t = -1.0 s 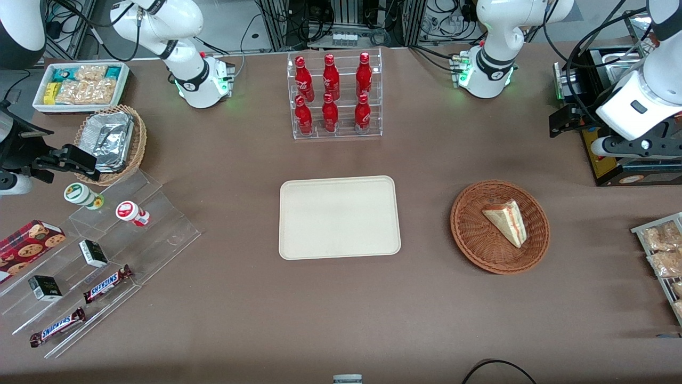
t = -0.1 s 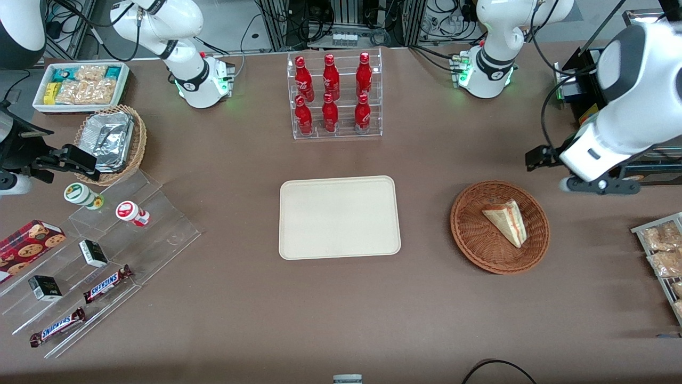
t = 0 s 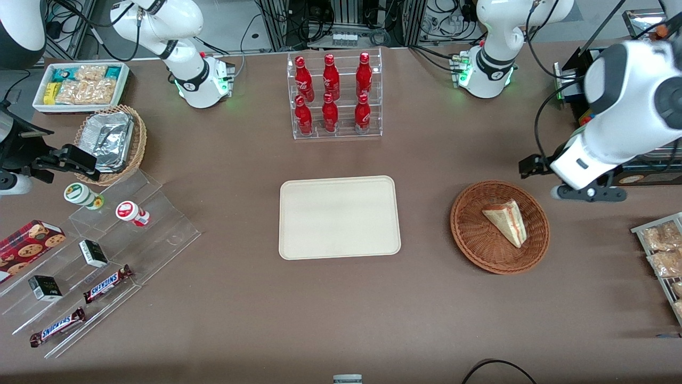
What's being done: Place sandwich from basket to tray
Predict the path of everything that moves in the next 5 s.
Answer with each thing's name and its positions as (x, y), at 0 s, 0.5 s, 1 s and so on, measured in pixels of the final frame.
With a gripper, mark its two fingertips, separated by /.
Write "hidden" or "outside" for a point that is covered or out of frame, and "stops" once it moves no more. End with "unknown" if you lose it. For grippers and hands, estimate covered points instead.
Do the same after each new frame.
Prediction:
triangular sandwich: (507, 221) (507, 221) (507, 221) (507, 221) (507, 221) (507, 221) (507, 221) (498, 217) (460, 214) (404, 214) (358, 215)
gripper: (523, 176)/(561, 178) (506, 195)/(539, 196) (509, 204)/(539, 200) (508, 214)/(531, 198) (505, 218)/(526, 200) (498, 221)/(519, 203) (500, 215)/(511, 206) (499, 209)/(505, 205) (459, 202)/(465, 200) (396, 200)/(402, 198) (351, 202)/(356, 200)

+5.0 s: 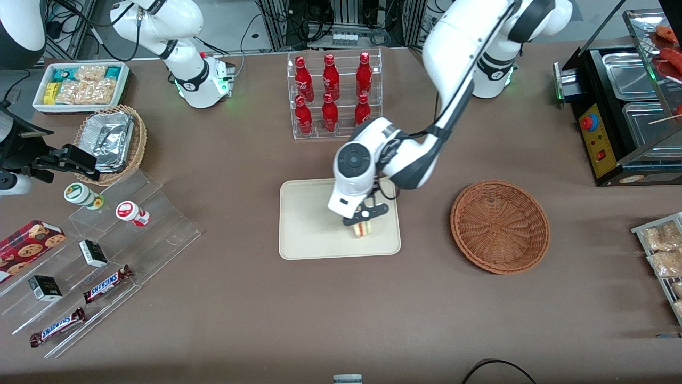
triangular sandwich: (359, 214) (345, 216) stops
gripper: (354, 202)/(359, 200) (336, 206)/(341, 204) (337, 206)/(342, 204) (329, 209)/(349, 203) (322, 207)/(352, 197) (337, 211)/(368, 201) (388, 223)/(420, 213) (448, 217)/(484, 212) (505, 185)/(544, 188) (557, 145)/(598, 150) (580, 120)/(624, 123)

